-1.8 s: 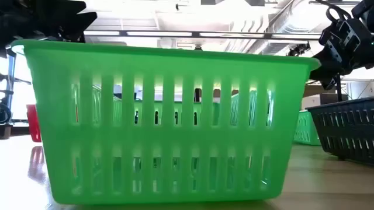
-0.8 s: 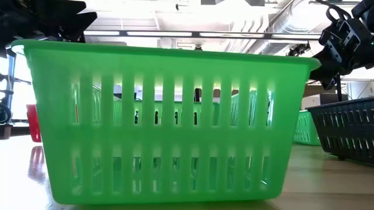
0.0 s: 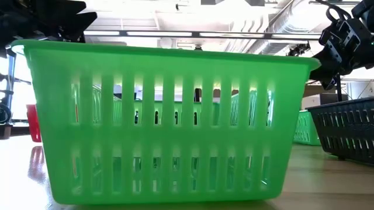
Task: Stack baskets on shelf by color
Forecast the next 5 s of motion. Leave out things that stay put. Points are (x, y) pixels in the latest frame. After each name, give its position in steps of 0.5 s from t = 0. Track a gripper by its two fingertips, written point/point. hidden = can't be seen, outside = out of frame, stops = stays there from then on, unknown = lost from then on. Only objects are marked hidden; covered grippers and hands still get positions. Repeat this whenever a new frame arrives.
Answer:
red plastic basket: (60, 122) (60, 122) (60, 122) (60, 122) (60, 122) (60, 122) (60, 122) (60, 122) (60, 122) (60, 122) (68, 118)
robot's left gripper: (97, 15)/(88, 6) (97, 15)/(88, 6) (99, 17)/(90, 7) (106, 34)/(103, 21) (105, 29)/(102, 16) (105, 15)/(105, 1) (100, 23)/(105, 11) (88, 58)/(98, 48) (67, 82)/(81, 77) (57, 98)/(71, 96) (55, 114)/(68, 114)
robot's right gripper: (295, 70)/(293, 75) (295, 70)/(293, 75) (295, 70)/(293, 75) (295, 70)/(293, 75) (293, 67)/(293, 74) (290, 47)/(289, 55) (290, 24)/(289, 33) outside/(297, 7) (277, 16)/(278, 23) (268, 29)/(270, 36) (267, 31)/(269, 38)

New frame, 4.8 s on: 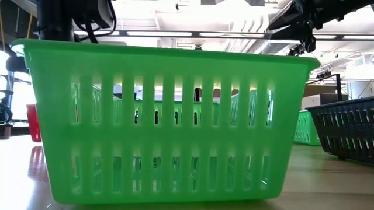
red plastic basket: (60, 122) (79, 112) (98, 102) (117, 92) (157, 37) (169, 23) (180, 20) (195, 24) (207, 34) (212, 52) (213, 61)
robot's left gripper: (57, 108)/(70, 107) (54, 121)/(67, 122) (64, 123)/(64, 123) (93, 100)/(93, 100) (152, 52)/(152, 52) (160, 36)/(160, 36) (169, 26)/(169, 26) (182, 29)/(182, 29) (194, 45)/(194, 45) (195, 64)/(195, 64) (195, 69)/(195, 69)
robot's right gripper: (267, 31)/(269, 38) (268, 31)/(269, 38) (268, 32)/(269, 39) (269, 33)/(270, 40) (266, 40)/(268, 47) (266, 41)/(268, 47) (266, 41)/(267, 47) (267, 45)/(269, 51) (269, 48)/(271, 54) (271, 52)/(274, 58) (275, 58)/(277, 63)

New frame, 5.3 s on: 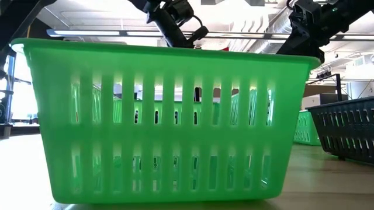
robot's left gripper: (196, 69)/(196, 69) (197, 75)/(197, 75) (198, 75)/(198, 74) (197, 75)/(198, 74) (197, 74)/(200, 72) (194, 71)/(197, 69) (189, 49)/(191, 46) (171, 29)/(173, 26) (157, 36)/(157, 34) (156, 39)/(157, 36) (157, 34)/(157, 31)
robot's right gripper: (275, 58)/(277, 63) (275, 58)/(277, 63) (275, 58)/(277, 63) (275, 58)/(278, 63) (275, 58)/(278, 63) (275, 58)/(278, 63) (273, 54)/(276, 60) (263, 27)/(264, 36) (258, 5)/(258, 17) (263, 5)/(264, 17) (325, 38)/(320, 47)

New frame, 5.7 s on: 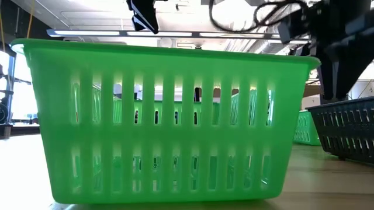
green plastic basket: (324, 128) (324, 128) (329, 121) (323, 94) (299, 57) (292, 53) (300, 59) (299, 65) (299, 71) (301, 73) (302, 73)
robot's right gripper: (333, 101)/(325, 100) (341, 128)/(332, 123) (341, 125)/(340, 125) (312, 85)/(312, 85) (293, 42)/(293, 42) (282, 41)/(282, 41) (303, 53)/(303, 53) (298, 61)/(298, 61) (299, 70)/(299, 70) (303, 71)/(303, 71) (304, 71)/(301, 71)

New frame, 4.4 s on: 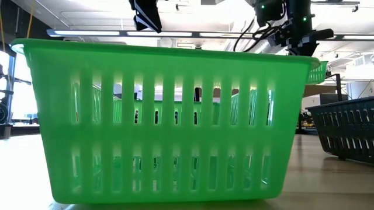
robot's left gripper: (160, 33)/(160, 30) (160, 33)/(160, 30) (160, 33)/(160, 30) (160, 33)/(160, 30) (159, 32)/(160, 29) (146, 36)/(147, 32) (129, 58)/(130, 55) (134, 78)/(142, 73) (149, 86)/(157, 81) (149, 115)/(159, 112) (151, 127)/(157, 126)
robot's right gripper: (303, 71)/(303, 71) (304, 71)/(302, 71) (309, 69)/(305, 69) (313, 62)/(312, 61) (315, 54)/(316, 56) (295, 40)/(297, 44) (282, 26)/(284, 32) stops

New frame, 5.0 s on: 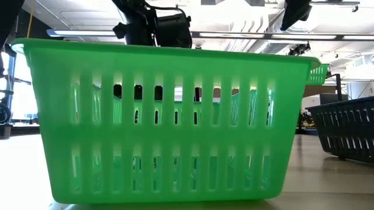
black plastic basket: (159, 124) (173, 106) (180, 73) (177, 63) (184, 62) (197, 59) (211, 56) (216, 57) (227, 55) (236, 35) (246, 14)
robot's left gripper: (150, 127)/(157, 126) (158, 118)/(159, 117) (174, 73)/(174, 73) (159, 59)/(160, 59) (164, 59)/(165, 59) (173, 57)/(173, 57) (187, 53)/(187, 53) (186, 54)/(190, 52) (181, 61)/(192, 56) (178, 55)/(186, 51) (170, 41)/(176, 37)
robot's right gripper: (284, 24)/(283, 29) outside/(272, 2) outside outside (203, 24)/(199, 26) (204, 37)/(201, 37) (216, 54)/(214, 54) (219, 57)/(219, 57) (233, 57)/(233, 57) (252, 19)/(252, 19) (248, 7)/(248, 7)

